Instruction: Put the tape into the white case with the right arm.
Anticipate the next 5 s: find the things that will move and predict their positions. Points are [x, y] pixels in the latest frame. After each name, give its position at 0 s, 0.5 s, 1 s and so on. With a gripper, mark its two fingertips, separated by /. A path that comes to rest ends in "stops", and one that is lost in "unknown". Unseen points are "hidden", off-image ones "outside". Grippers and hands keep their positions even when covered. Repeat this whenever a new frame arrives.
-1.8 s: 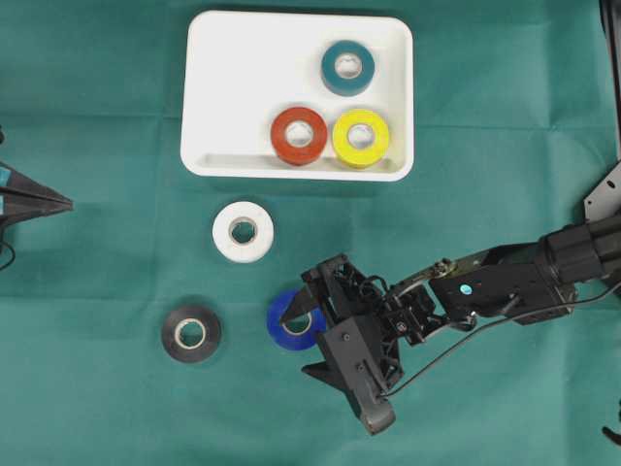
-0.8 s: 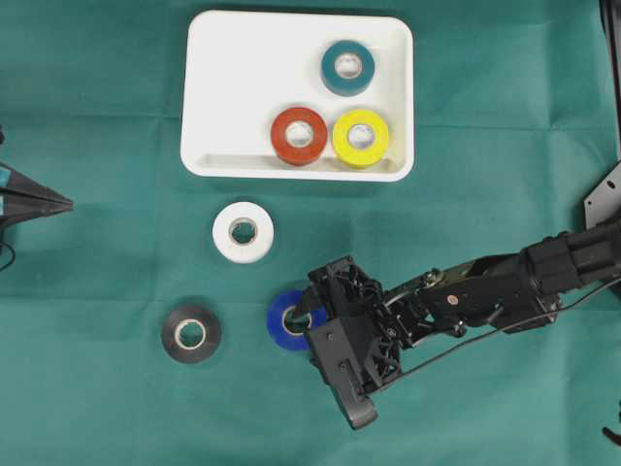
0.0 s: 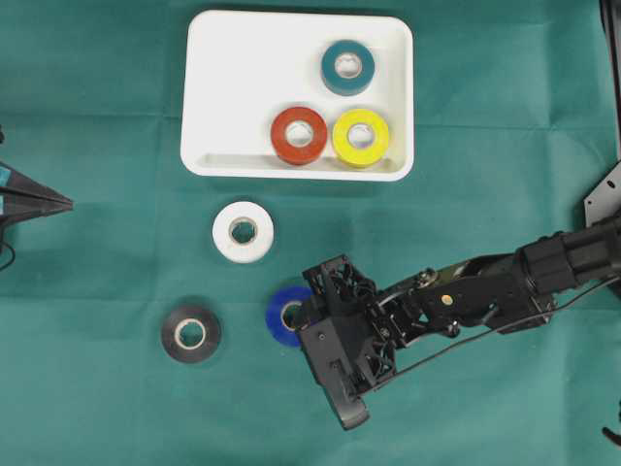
blue tape roll: [294, 317] [286, 312] [286, 239] [286, 167] [285, 95] [288, 73] [277, 68] [258, 83] stops
robot's right gripper: [308, 339]/[306, 331] [304, 335]/[302, 327] [304, 312]/[302, 304] [292, 210]/[292, 202] [293, 122]/[294, 114] [294, 85]/[296, 77] [291, 103]/[300, 57] [299, 109]/[310, 58] [367, 129]/[378, 79] [435, 153]/[446, 102] [475, 177]/[485, 125]

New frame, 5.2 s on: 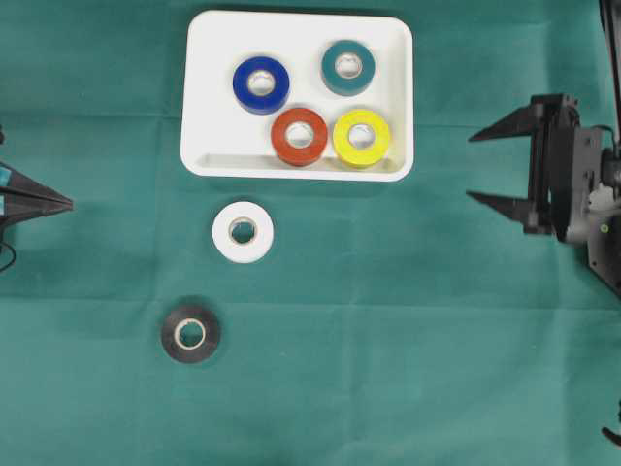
robot's right gripper: [474, 196]/[479, 144] [478, 257]/[472, 206] [449, 270]/[441, 223] [369, 295]/[359, 248] [291, 329]/[278, 281] [233, 348]/[221, 300] [200, 369]/[188, 320] [200, 370]/[187, 322] [206, 374]/[197, 327] [199, 354]/[198, 346] [199, 354]/[198, 347]

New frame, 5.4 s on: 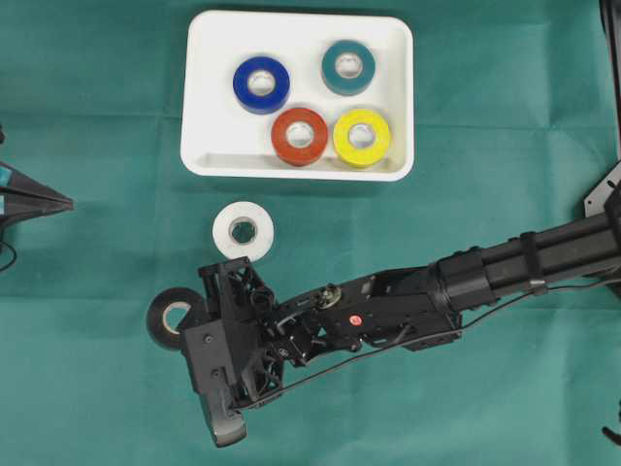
black tape roll: [178, 318] [189, 262] [200, 159] hidden hidden hidden [243, 128] stops
robot's right gripper: [190, 342]/[189, 335] [198, 295]/[198, 288] [204, 176]/[205, 170] [224, 126]/[226, 120] [225, 131]/[229, 117] [220, 149]/[234, 100] [288, 147]/[304, 96] [376, 161]/[391, 110] [455, 205]/[461, 154] [465, 233]/[465, 182] [473, 264]/[466, 213]

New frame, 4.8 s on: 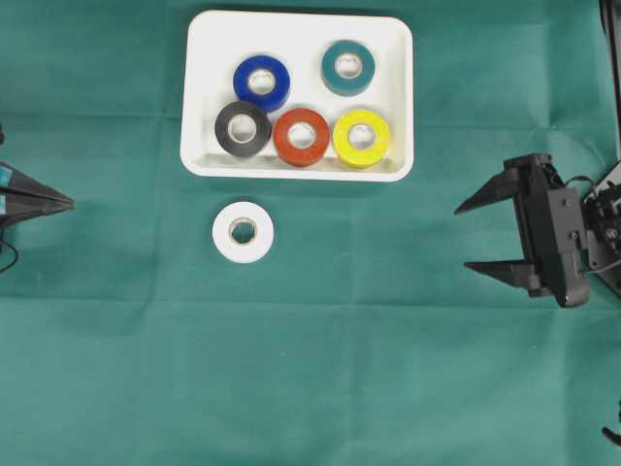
white tape roll: [243, 232] [243, 232] [243, 232] [243, 232] [243, 232] [243, 232] [243, 233] [243, 236] [240, 193] [238, 150] [242, 87]
robot's right gripper: [472, 264]/[466, 212] [454, 261]/[449, 209] [359, 268]/[355, 217] [283, 275]/[280, 224] [249, 278]/[246, 227] [251, 273]/[250, 224] [250, 272]/[250, 228] [246, 261]/[246, 253] [238, 255]/[238, 247] [237, 213]/[238, 205] [245, 106]/[247, 99]

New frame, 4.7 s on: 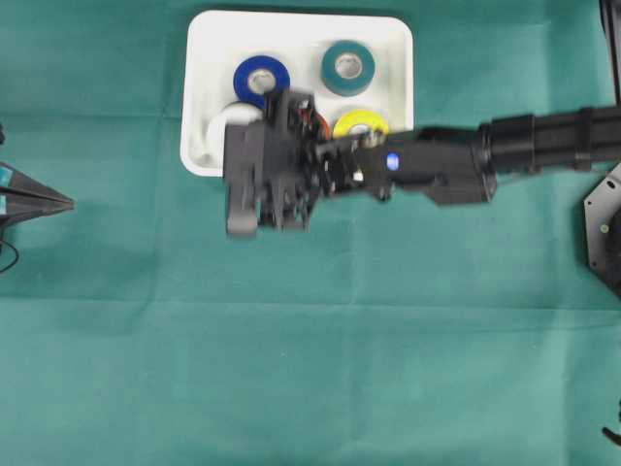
white tape roll: [237, 134] [244, 59] [233, 59] [222, 59] [212, 58] stops
robot's right gripper: [239, 165]/[240, 157] [244, 88]/[246, 80] [247, 81]/[250, 74] [242, 107]/[259, 47] [287, 112]/[306, 53] [376, 136]/[394, 76] [438, 166]/[453, 106] [450, 176]/[464, 117] [457, 230]/[458, 169] [469, 249]/[464, 187] [491, 228]/[492, 163]

